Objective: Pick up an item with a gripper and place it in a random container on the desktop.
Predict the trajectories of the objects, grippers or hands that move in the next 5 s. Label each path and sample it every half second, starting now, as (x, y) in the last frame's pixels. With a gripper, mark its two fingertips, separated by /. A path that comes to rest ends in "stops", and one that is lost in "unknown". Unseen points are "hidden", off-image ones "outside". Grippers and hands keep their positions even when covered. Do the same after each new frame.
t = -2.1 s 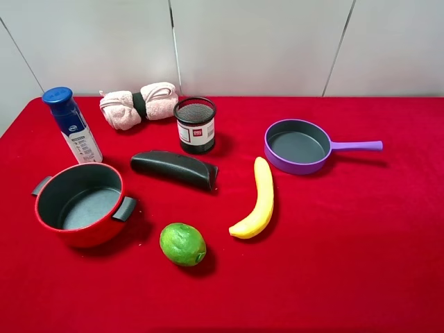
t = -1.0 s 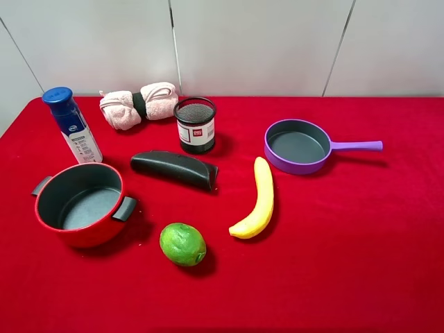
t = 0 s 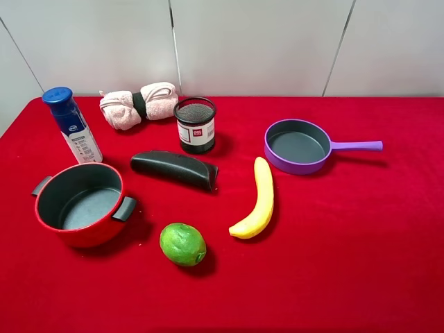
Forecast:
black robot gripper: outside outside outside outside outside outside (393, 146)/(423, 130) (337, 161)/(368, 140) (273, 185)/(304, 159) (217, 215)/(249, 189) (187, 234)/(222, 201)

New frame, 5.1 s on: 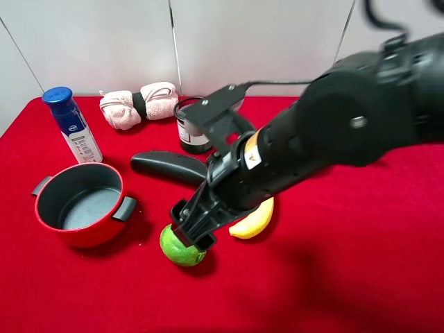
green lime: (183, 244) (183, 244) (183, 244) (183, 244) (183, 244) (183, 244) (183, 245) (182, 245) (183, 244) (187, 237) (213, 207)
black robot gripper: (180, 238)/(216, 204) (170, 251)/(206, 215) (160, 264)/(198, 227) (154, 274)/(193, 235) (155, 278)/(195, 236) (158, 279)/(196, 237) (160, 277)/(195, 237) (161, 276)/(194, 237) (162, 275)/(195, 235) (164, 271)/(198, 228) (191, 235)/(225, 198)

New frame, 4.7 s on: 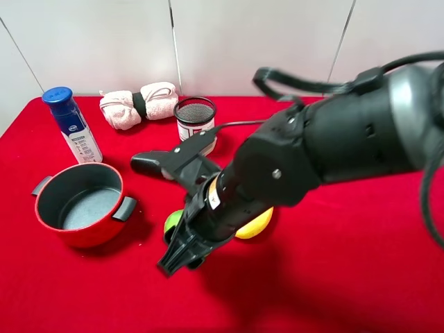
green lime: (189, 232) (232, 187) (282, 140) (314, 117) (311, 120) (300, 129) (297, 136) (297, 136) (296, 141) (297, 144) (298, 144)
black robot gripper: (165, 267)/(201, 223) (211, 209)/(244, 178) (262, 155)/(295, 131) (295, 130)/(327, 109) (294, 131)/(324, 112) (284, 139)/(312, 120) (283, 148)/(309, 127) (283, 148)/(309, 127) (283, 150)/(314, 126) (283, 142)/(319, 117) (298, 131)/(336, 104)

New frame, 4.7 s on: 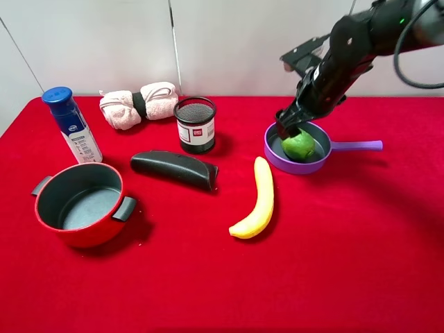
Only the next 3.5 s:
black robot gripper: (284, 137)/(320, 112) (306, 128)/(345, 100) (334, 138)/(371, 110) (372, 182)/(404, 163) (401, 216)/(434, 212) outside outside outside

